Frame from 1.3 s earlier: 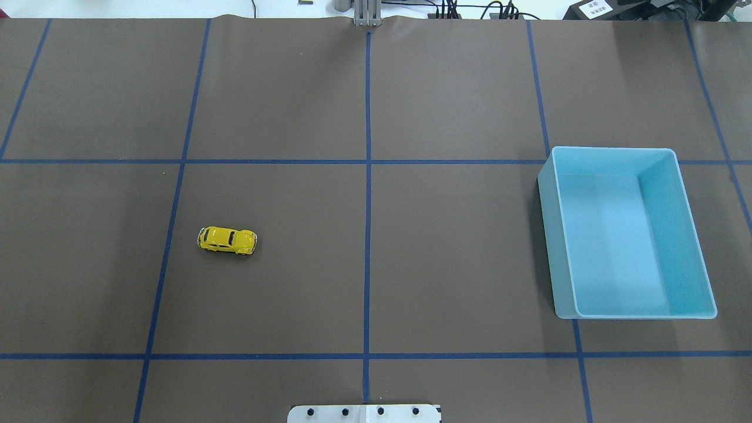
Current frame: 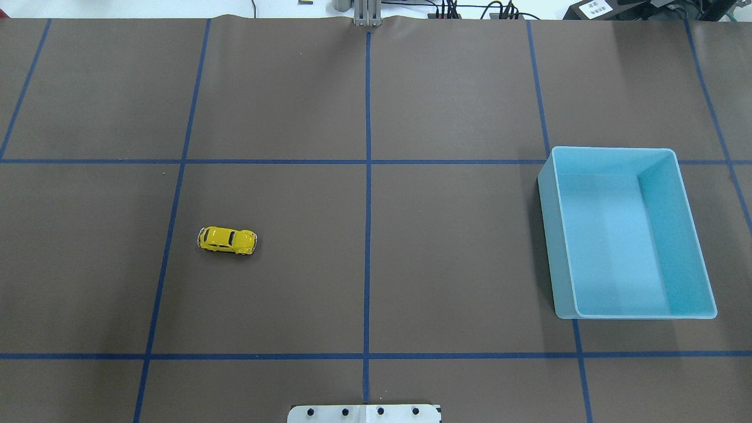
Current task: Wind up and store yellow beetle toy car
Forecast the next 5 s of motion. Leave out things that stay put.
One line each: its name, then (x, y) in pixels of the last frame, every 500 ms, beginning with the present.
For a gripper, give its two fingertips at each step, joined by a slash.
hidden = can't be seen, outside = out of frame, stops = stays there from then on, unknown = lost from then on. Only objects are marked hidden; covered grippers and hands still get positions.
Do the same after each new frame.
robot's left gripper: outside outside (88, 176)/(108, 212) (174, 199)/(185, 245) (185, 190)/(177, 240) (208, 189)/(194, 235) (235, 200)/(224, 244) (247, 220)/(232, 263) (246, 229)/(231, 270) (247, 224)/(232, 265) (246, 216)/(232, 256)

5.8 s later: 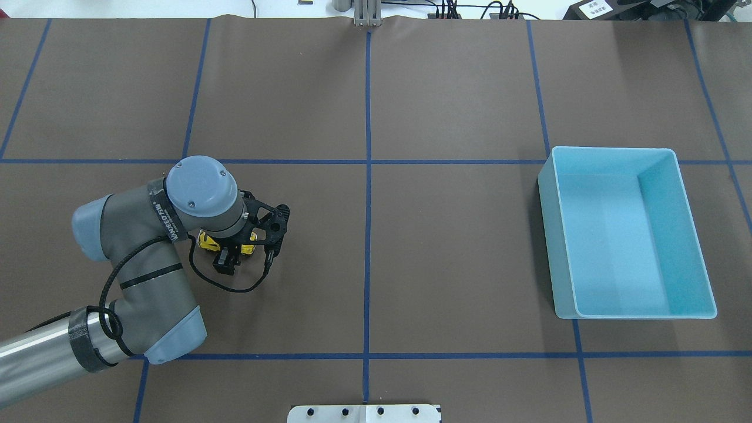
yellow beetle toy car: (227, 241) (227, 241) (227, 240) (223, 238) (208, 234) (197, 235) (194, 241) (190, 248) (187, 253) stops
robot's left gripper: (250, 221)/(237, 261) (251, 221)/(235, 261) (250, 225)/(238, 256) (246, 226)/(240, 248) (232, 216)/(227, 240) (215, 218)/(211, 243) (221, 219)/(216, 243) (211, 236)/(205, 260) (207, 241)/(199, 265) stops

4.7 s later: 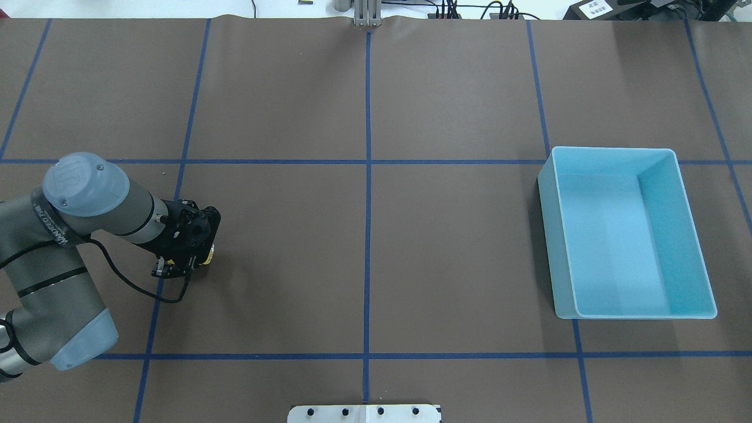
yellow beetle toy car: (184, 254) (181, 254) (178, 254) (170, 255) (163, 256) (157, 257) (150, 257) (142, 260) (133, 260) (129, 259) (124, 260)
robot's left gripper: (205, 241)/(197, 264) (202, 241)/(194, 264) (199, 242)/(191, 265) (191, 243)/(182, 266) (183, 244)/(175, 267) (177, 246)/(169, 268) (171, 247)/(163, 270) (163, 250)/(155, 273) (155, 250)/(147, 273) (150, 249)/(141, 271) (145, 250)/(136, 273)

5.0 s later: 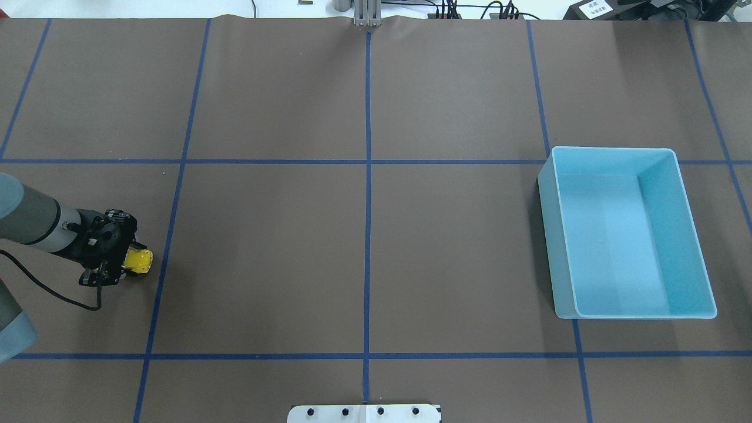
yellow beetle toy car: (123, 260) (134, 262) (160, 265) (305, 279) (456, 292) (520, 298) stops
robot's left gripper: (145, 250)/(137, 273) (136, 250)/(127, 273) (125, 228)/(107, 269) (78, 199)/(67, 242) (10, 180)/(23, 216) outside outside outside outside outside outside
robot's right gripper: outside outside outside outside outside (748, 142)/outside (633, 122)/(671, 102) (535, 181)/(562, 145) (522, 255)/(531, 208) (535, 299)/(533, 251) (533, 318)/(529, 271)

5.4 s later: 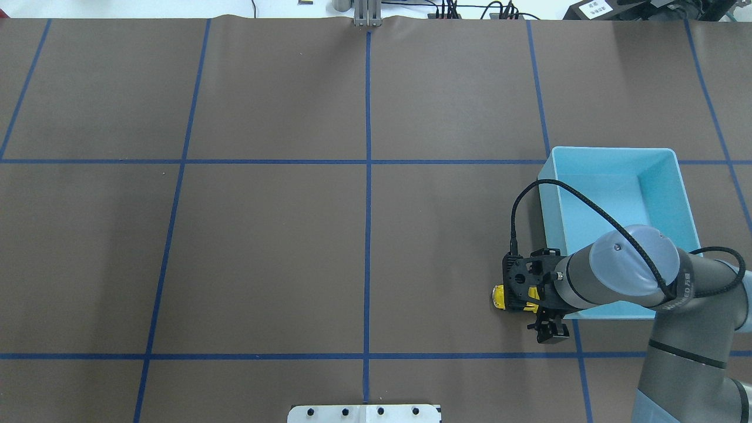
yellow beetle toy car: (523, 298) (523, 298) (523, 298) (523, 298) (524, 294) (508, 256) (512, 209) (563, 173) (618, 193) (625, 218) (614, 233)
robot's right gripper: (533, 324)/(529, 277) (528, 325)/(524, 278) (527, 323)/(524, 277) (527, 326)/(523, 281) (525, 305)/(524, 283) (509, 270)/(509, 247) (504, 221)/(505, 198) (569, 180)/(565, 157) (639, 204)/(631, 181) (630, 228)/(623, 207) (620, 244)/(613, 224)

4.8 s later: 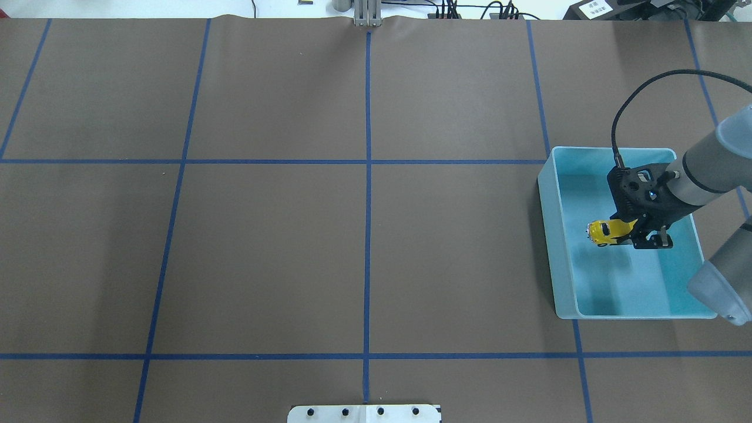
yellow beetle toy car: (616, 231) (611, 236) (607, 241) stops
robot's right gripper: (622, 241)/(615, 220) (617, 250)/(610, 230) (619, 258)/(606, 216) (619, 230)/(612, 183) (637, 167)/(659, 127) (741, 123)/outside outside outside outside stops

